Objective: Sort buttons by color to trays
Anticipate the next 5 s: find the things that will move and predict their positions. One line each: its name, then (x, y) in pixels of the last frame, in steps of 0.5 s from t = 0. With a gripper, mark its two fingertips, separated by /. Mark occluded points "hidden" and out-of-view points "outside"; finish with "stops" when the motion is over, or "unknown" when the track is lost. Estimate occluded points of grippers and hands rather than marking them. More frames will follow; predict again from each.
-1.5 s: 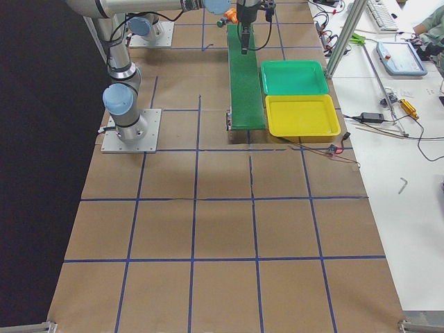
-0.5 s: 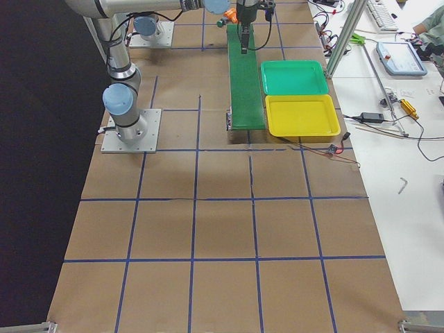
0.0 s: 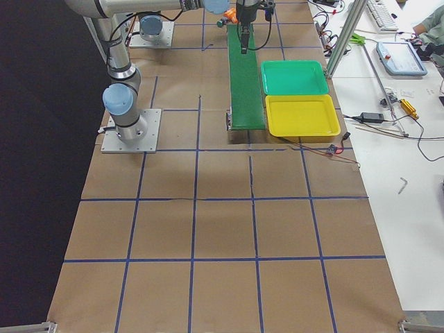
orange cylinder: (232, 12) (232, 12) (232, 12) (232, 12) (232, 12) (232, 12) (232, 12) (233, 14) (236, 22) (237, 29) hidden
robot's left gripper: outside (244, 2)/(236, 5) (242, 14)/(232, 15) (241, 21)/(232, 23) (238, 24)/(232, 24) (238, 23)/(233, 24) (240, 19)/(235, 20) (247, 17)/(240, 18) (244, 27)/(236, 26) (241, 29)/(233, 27) (243, 19)/(230, 17)
robot's right gripper: (245, 40)/(244, 54) (245, 40)/(244, 54) (245, 40)/(244, 54) (245, 40)/(244, 54) (245, 40)/(244, 54) (245, 40)/(244, 54) (245, 40)/(244, 54) (245, 40)/(244, 54) (245, 40)/(244, 54) (243, 41)/(243, 55) (236, 46)/(245, 59)

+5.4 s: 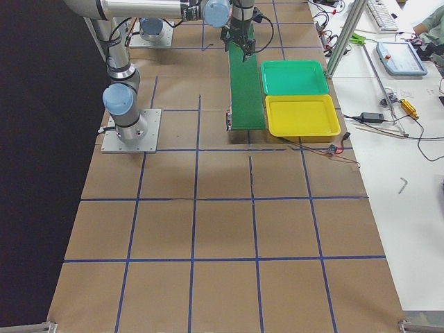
orange cylinder: hidden hidden (241, 52) (242, 55) (243, 60) (243, 66) (243, 71) (244, 78) (244, 86) (245, 93) (246, 101)
robot's left gripper: (239, 16)/(226, 13) (229, 19)/(216, 15) (225, 22)/(213, 17) (226, 24)/(214, 18) (223, 25)/(216, 22) (224, 23)/(219, 20) (233, 12)/(228, 11) (244, 16)/(239, 16) (244, 31)/(237, 30) (247, 22)/(235, 21) (243, 6)/(230, 5)
robot's right gripper: (228, 51)/(244, 61) (219, 52)/(238, 57) (220, 55)/(239, 57) stops

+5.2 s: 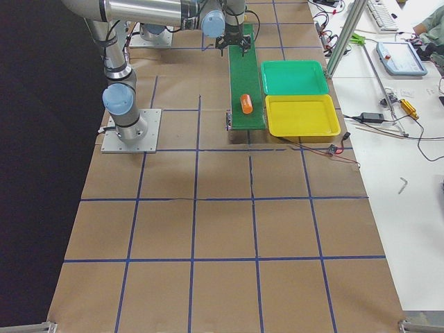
orange cylinder: (246, 104) (247, 112) (249, 127) (250, 147) (250, 151) (250, 154) stops
orange cylinder: hidden hidden hidden hidden hidden hidden (231, 12) (234, 17) (237, 21) (239, 28) (240, 35)
green push button: (244, 47) (244, 53) (244, 58) (245, 64) (246, 69) (247, 74) (250, 79) (260, 79) (270, 80) (275, 80) (275, 80)
robot's left gripper: (240, 6)/(227, 3) (237, 12)/(224, 8) (235, 17)/(223, 13) (233, 19)/(222, 14) (233, 17)/(222, 13) (232, 17)/(222, 14) (233, 13)/(226, 12) (239, 13)/(232, 12) (239, 24)/(232, 23) (241, 27)/(231, 26) (245, 15)/(231, 14)
robot's right gripper: (223, 55)/(242, 56) (228, 57)/(246, 57) (231, 57)/(248, 56) (234, 62)/(250, 61) (237, 72)/(253, 70) (241, 79)/(249, 79) (248, 79)/(254, 78) (268, 72)/(274, 71) (276, 74)/(282, 73) (267, 66)/(284, 63) (244, 52)/(263, 51)

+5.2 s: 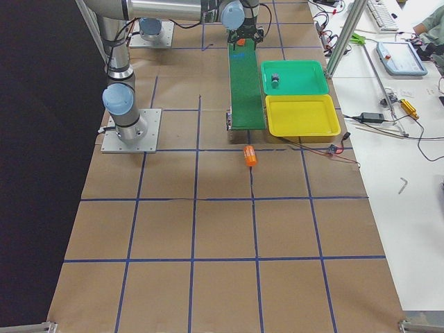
orange cylinder: (241, 39) (241, 44) (242, 49) (243, 53) (244, 58) (244, 65) (245, 71) (245, 79) (246, 86) (247, 94) (248, 101)
robot's left gripper: (245, 9)/(231, 7) (248, 8)/(236, 5) (249, 13)/(237, 9) (243, 21)/(233, 17) (241, 17)/(235, 15) (242, 11)/(235, 10) (242, 23)/(236, 23) (243, 31)/(237, 30) (247, 21)/(233, 20) (240, 3)/(229, 5) (228, 2)/(220, 6)

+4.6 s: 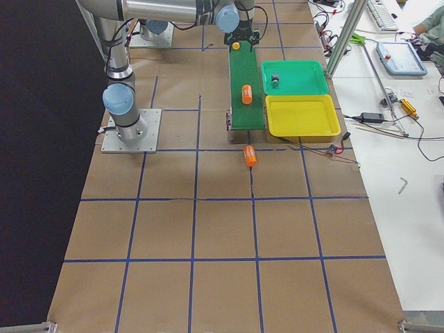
orange cylinder: (247, 94) (248, 102) (248, 110) (250, 121) (253, 134) (256, 144) (258, 145) (261, 147) stops
yellow push button: (236, 44) (236, 50) (236, 56) (237, 62) (238, 68) (240, 74) (246, 78) (252, 82) (268, 90) (286, 100) (289, 105)
robot's left gripper: (239, 2)/(228, 4) (227, 3)/(220, 7) (223, 10)/(217, 14) (223, 11)/(219, 13) (228, 8)/(225, 10) (237, 16)/(231, 17) (236, 27)/(230, 27) (240, 33)/(234, 33) (244, 36)/(236, 36) (248, 24)/(234, 24) (247, 11)/(233, 9)
robot's right gripper: (230, 51)/(249, 52) (230, 55)/(248, 55) (233, 57)/(250, 57) (233, 57)/(250, 57) (231, 62)/(247, 62) (231, 71)/(247, 72) (234, 79)/(244, 80) (244, 83)/(250, 82) (265, 85)/(272, 84) (283, 102)/(290, 101) (282, 107)/(295, 104)

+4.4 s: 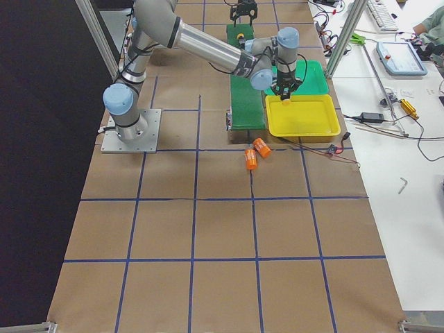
yellow push button: (286, 99) (288, 104) (291, 109) (293, 113) stops
yellow push button: (241, 40) (242, 45) (242, 51) (243, 57) (243, 64) (244, 70) (245, 77) (246, 83) (254, 84) (264, 85) (269, 95)
green push button: hidden hidden hidden hidden hidden hidden hidden (240, 4) (242, 11) (244, 19) (243, 28)
robot's left gripper: (248, 28)/(234, 28) (247, 13)/(233, 12) (247, 9)/(235, 6) (246, 11)/(234, 8) (244, 14)/(232, 11) (243, 13)/(231, 10) (240, 12)/(234, 11) (242, 8)/(235, 7) (242, 16)/(236, 16) (243, 27)/(236, 27) (246, 26)/(235, 27)
robot's right gripper: (281, 98)/(287, 96) (283, 108)/(293, 107) (272, 89)/(291, 87) (248, 59)/(267, 59) (237, 55)/(255, 56) (234, 68)/(251, 67) (235, 76)/(251, 73) (238, 87)/(254, 85) (246, 93)/(254, 92) (259, 89)/(267, 87) (283, 97)/(291, 95)

